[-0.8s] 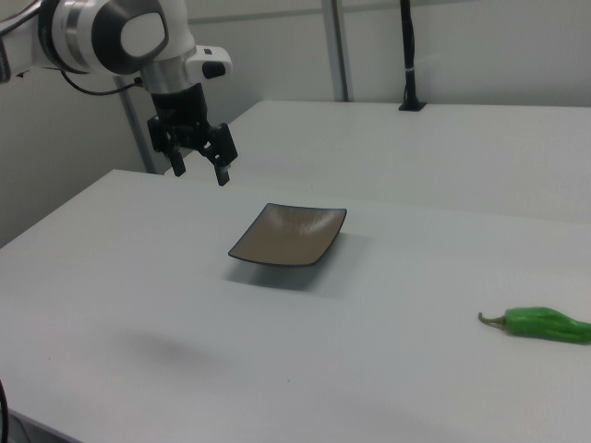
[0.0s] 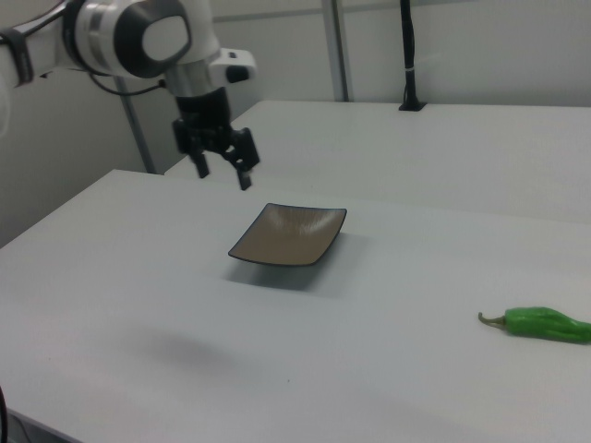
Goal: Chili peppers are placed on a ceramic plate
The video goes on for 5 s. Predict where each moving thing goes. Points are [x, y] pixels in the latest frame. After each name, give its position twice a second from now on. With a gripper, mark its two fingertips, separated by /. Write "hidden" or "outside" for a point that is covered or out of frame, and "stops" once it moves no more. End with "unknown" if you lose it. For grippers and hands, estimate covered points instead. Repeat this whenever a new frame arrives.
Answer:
green chili pepper: [547, 326] [547, 326] [547, 326] [547, 326] [547, 326] [547, 326] [547, 326] [548, 327] [548, 329] [509, 277] [467, 224]
gripper: [245, 187]/[206, 177] [328, 199]/[305, 177] [445, 245]/[437, 208] [505, 287]/[499, 244] [542, 310]/[535, 264] [554, 334]/[546, 287] [555, 338]/[548, 303] [555, 332]/[551, 312] [555, 332]/[551, 312] [558, 300]/[553, 281] [510, 231]/[505, 214]

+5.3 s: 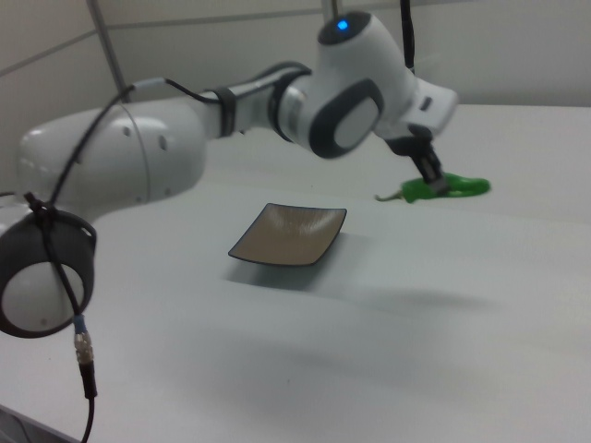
green chili pepper: [440, 188] [352, 174] [314, 186] [284, 198] [288, 211] [292, 225] [295, 233] stops
gripper: [447, 191]/[440, 177] [354, 173]/[343, 163] [297, 175]/[281, 170] [293, 196]/[277, 194] [300, 212]/[284, 210] [301, 225]/[286, 224] [300, 227]/[285, 226] [309, 226]/[275, 223] [310, 218]/[273, 215] [271, 176]/[232, 168] [197, 172]/[158, 160]

